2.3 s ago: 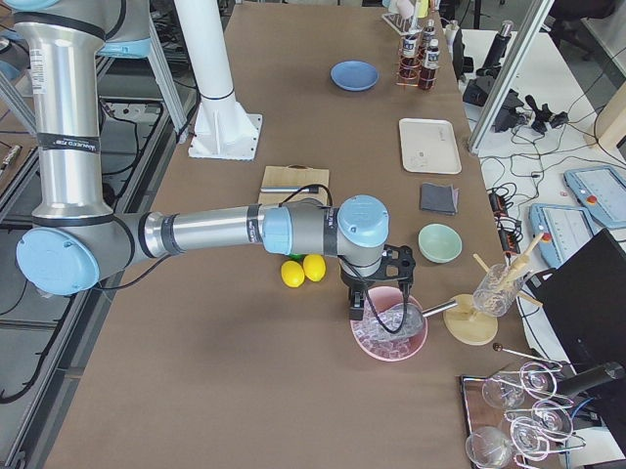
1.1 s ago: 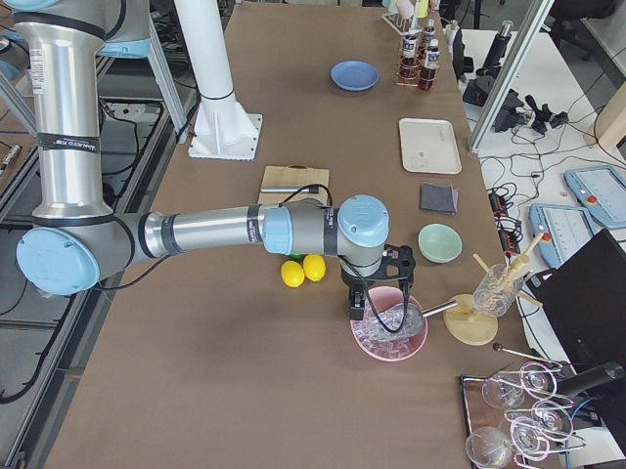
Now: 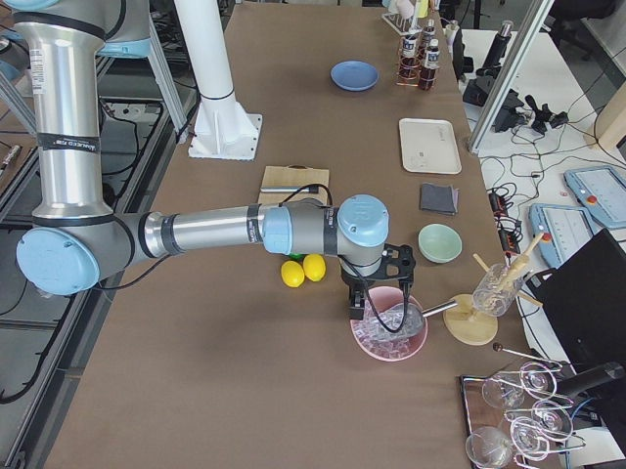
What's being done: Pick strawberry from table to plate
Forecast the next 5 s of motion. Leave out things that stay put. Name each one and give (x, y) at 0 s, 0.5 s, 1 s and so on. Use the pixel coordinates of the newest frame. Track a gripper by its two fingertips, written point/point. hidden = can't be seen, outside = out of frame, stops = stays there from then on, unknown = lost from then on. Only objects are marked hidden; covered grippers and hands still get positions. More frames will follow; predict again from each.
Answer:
robot's left gripper: outside outside outside outside outside outside outside outside outside (371, 4)/(365, 10) (365, 22)/(361, 29)
robot's right gripper: (358, 276)/(357, 311) (358, 276)/(356, 311) (357, 276)/(355, 311) (357, 276)/(355, 312) (356, 276)/(355, 311) (356, 276)/(354, 311) (355, 277)/(353, 312) (357, 275)/(355, 310) (365, 264)/(365, 298) (374, 248)/(374, 280) (380, 233)/(379, 262)

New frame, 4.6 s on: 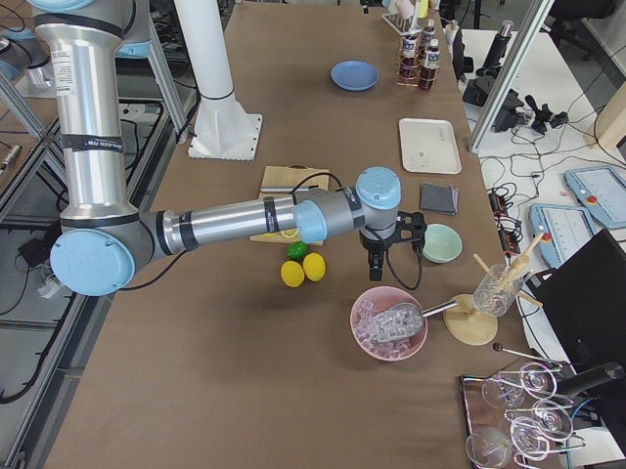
blue plate: (354, 75) (354, 75) (354, 75) (354, 75) (354, 75) (356, 73) (358, 71) (353, 84) (346, 103) (339, 121) (335, 128)
robot's left gripper: (370, 6)/(364, 13) (365, 26)/(360, 32) (356, 50)/(352, 57) (354, 59)/(351, 65) (355, 64)/(353, 69) (355, 68)/(355, 69) (360, 62)/(359, 62) (367, 60)/(367, 60) (356, 83)/(356, 83) (343, 106)/(343, 106) (332, 120)/(332, 121)
robot's right gripper: (375, 246)/(375, 277) (380, 231)/(379, 260) (382, 226)/(381, 254) (382, 225)/(381, 253) (382, 225)/(380, 254) (382, 225)/(381, 253) (383, 224)/(382, 252) (382, 217)/(382, 245) (384, 199)/(383, 225) (381, 187)/(380, 209) (381, 187)/(380, 208)

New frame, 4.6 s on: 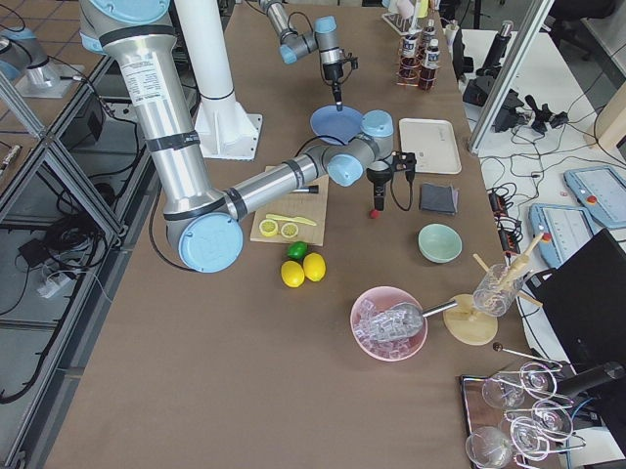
blue plate: (337, 124) (334, 129) (331, 134) (328, 138) stops
small red strawberry: (374, 213) (374, 213) (374, 213) (374, 213) hidden hidden hidden (379, 199) hidden hidden hidden
robot's left gripper: (341, 109)/(341, 109) (332, 121)/(332, 122) (329, 124)/(329, 125) (329, 124)/(329, 124) (330, 116)/(329, 121) (330, 110)/(329, 116) (333, 103)/(330, 109) (346, 90)/(342, 96) (361, 68)/(355, 76) (366, 49)/(361, 57) (367, 31)/(362, 39)
robot's right gripper: (381, 187)/(380, 209) (381, 187)/(380, 208) (378, 194)/(377, 215) (379, 203)/(378, 223) (376, 204)/(375, 224) (375, 205)/(374, 223) (377, 207)/(377, 213) (382, 191)/(382, 198) (372, 167)/(372, 174) (352, 143)/(352, 149) (333, 131)/(333, 136)

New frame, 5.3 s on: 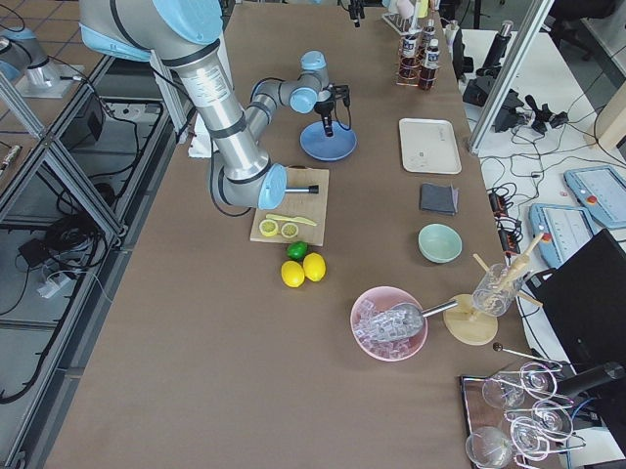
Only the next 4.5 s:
robot's left gripper: (361, 22)/(357, 30) (357, 18)/(353, 26) (358, 17)/(353, 25) (358, 16)/(354, 24) (359, 6)/(354, 15) outside/(352, 1) outside stops
robot's right gripper: (330, 130)/(330, 135) (331, 136)/(331, 141) (330, 139)/(330, 144) (336, 128)/(336, 143) (359, 147)/(362, 165) (380, 202)/(384, 226) (378, 263)/(384, 294) (368, 294)/(370, 330) (364, 299)/(365, 335) (365, 300)/(365, 336)

